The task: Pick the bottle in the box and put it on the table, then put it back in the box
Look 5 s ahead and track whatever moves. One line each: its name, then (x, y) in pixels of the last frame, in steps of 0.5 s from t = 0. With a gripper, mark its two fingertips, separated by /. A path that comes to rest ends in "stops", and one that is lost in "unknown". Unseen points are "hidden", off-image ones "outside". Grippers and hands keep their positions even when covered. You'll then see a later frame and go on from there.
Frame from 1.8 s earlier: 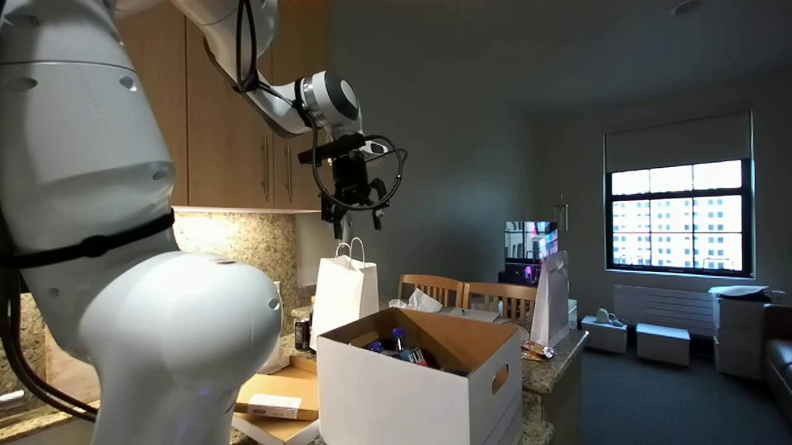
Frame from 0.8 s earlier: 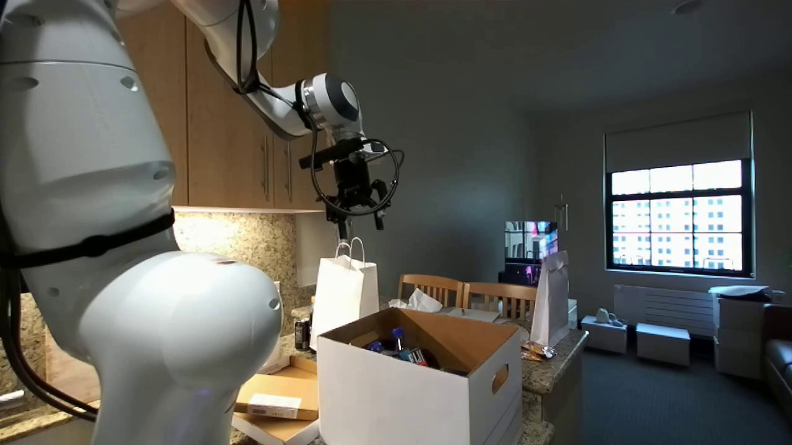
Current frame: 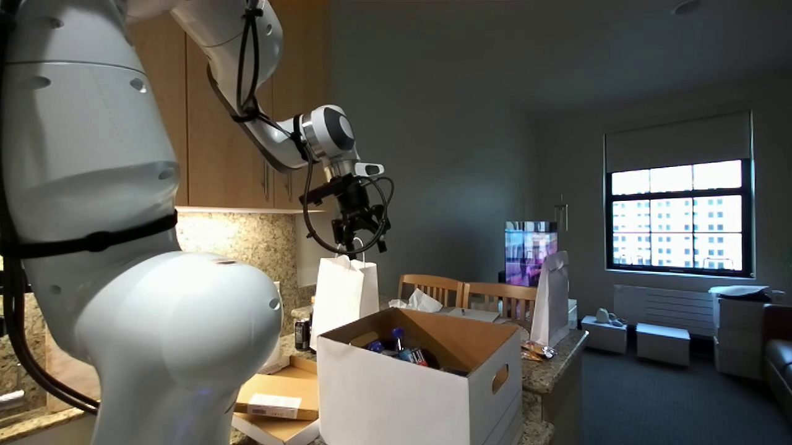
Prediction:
gripper: (383, 252)/(356, 259) (385, 256)/(358, 262) (389, 278)/(365, 280) (402, 289)/(379, 290) (398, 307)/(375, 308) (399, 321)/(375, 323) (401, 324)/(378, 328) (404, 323)/(382, 327) (409, 323)/(387, 326) (410, 334)/(389, 336) (410, 338)/(393, 339)

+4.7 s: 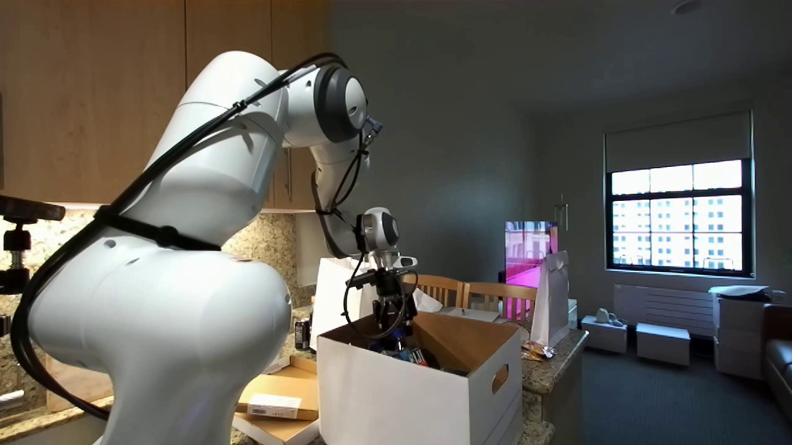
clear water bottle with blue cap: (403, 362) (403, 362) (407, 362) (404, 349) (400, 334) (396, 317) (392, 289) (378, 267) (351, 259) (335, 262) hidden
gripper: (409, 336)/(389, 338) (408, 339)/(395, 339) (411, 339)/(403, 339) (411, 338)/(403, 338) (402, 317)/(394, 316) (399, 286)/(390, 286) (395, 261)/(386, 260) (385, 239)/(375, 238) (355, 232)/(344, 231) (334, 247)/(323, 245) (301, 283)/(290, 279)

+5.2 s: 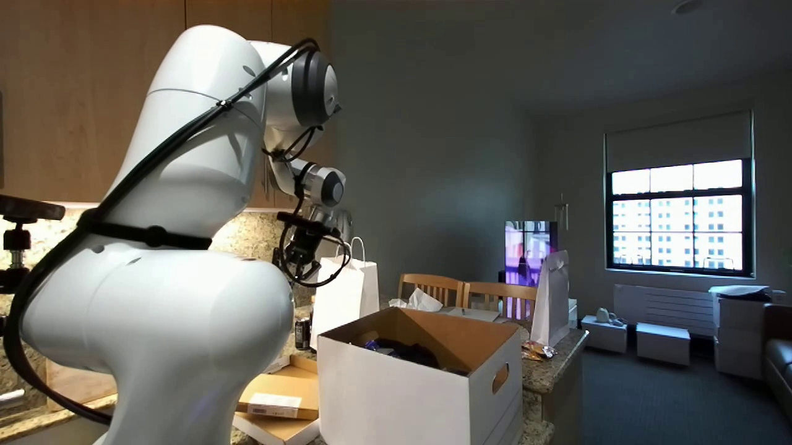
clear water bottle with blue cap: hidden (281, 349) (295, 362) (297, 345) (291, 343) (282, 346) (281, 352) (280, 357) stops
gripper: (289, 294)/(278, 290) (294, 318)/(283, 314) (305, 334)/(293, 332) (304, 320)/(293, 318) (294, 321)/(283, 320) (286, 316)/(275, 316) (283, 325)/(273, 324) (281, 328)/(270, 327) (283, 335)/(272, 335) (286, 334)/(270, 334) (293, 323)/(267, 322)

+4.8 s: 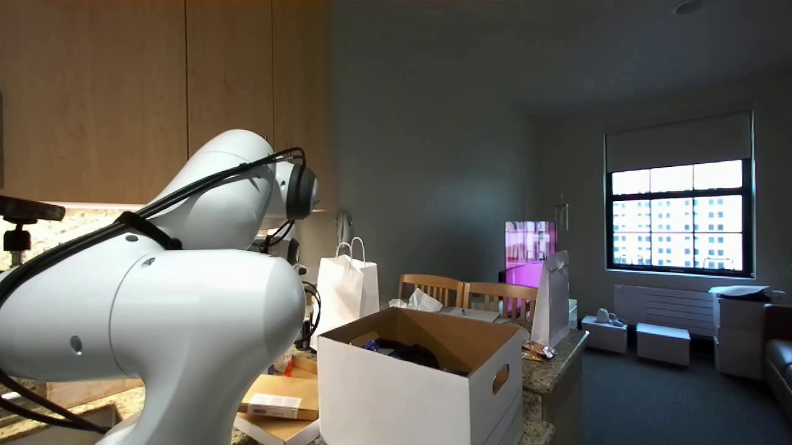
gripper: (290, 328)/(267, 327) (297, 320)/(270, 320) (301, 307)/(273, 309) (320, 283)/(292, 286) (334, 260)/(307, 263) (339, 253)/(312, 256) (337, 259)/(309, 261) (337, 259)/(309, 261) (337, 259)/(309, 261) (328, 263)/(301, 264) (308, 277)/(281, 277)

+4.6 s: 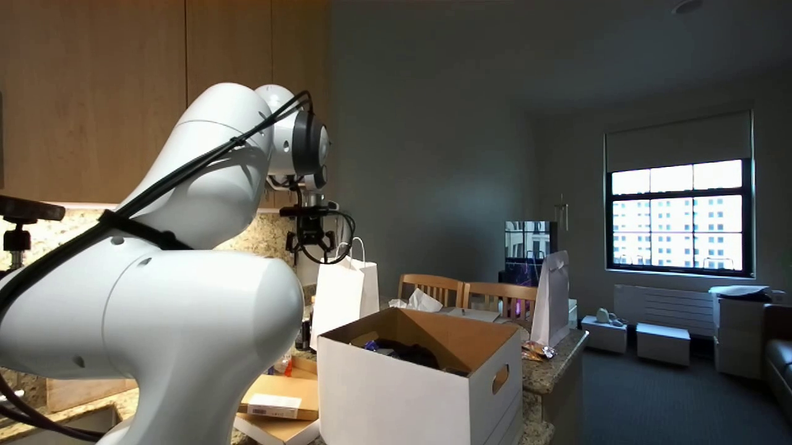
gripper: (326, 264)/(299, 265) (303, 281)/(276, 282) (286, 299)/(259, 300) (285, 310)/(259, 311) (285, 320)/(260, 320) (288, 329)/(263, 331) (285, 335)/(266, 336) (281, 337)/(272, 338) (279, 337)/(271, 337) (281, 331)/(273, 331) (283, 317)/(275, 318)

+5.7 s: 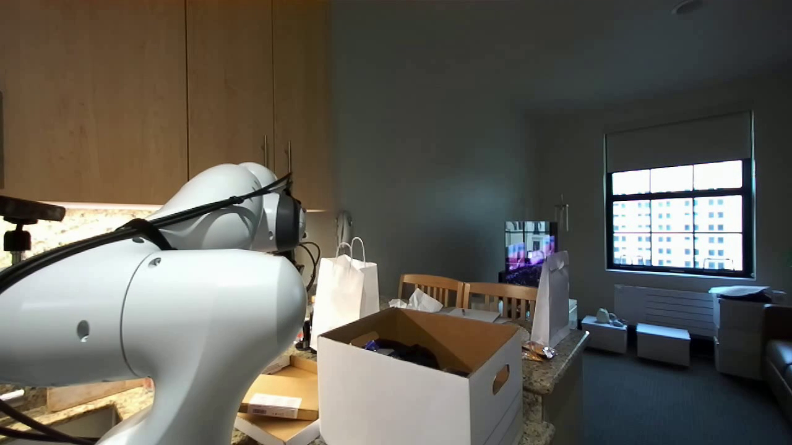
clear water bottle with blue cap: (290, 334) (293, 329) (274, 355) (259, 376) stops
gripper: (292, 296)/(284, 296) (294, 281)/(286, 281) (298, 257)/(289, 258) (301, 256)/(292, 256) (289, 266)/(279, 266) (270, 286)/(248, 286) (252, 301)/(233, 305) (248, 308)/(240, 316) (243, 317)/(244, 326) (240, 321)/(240, 330) (225, 355)/(224, 364)

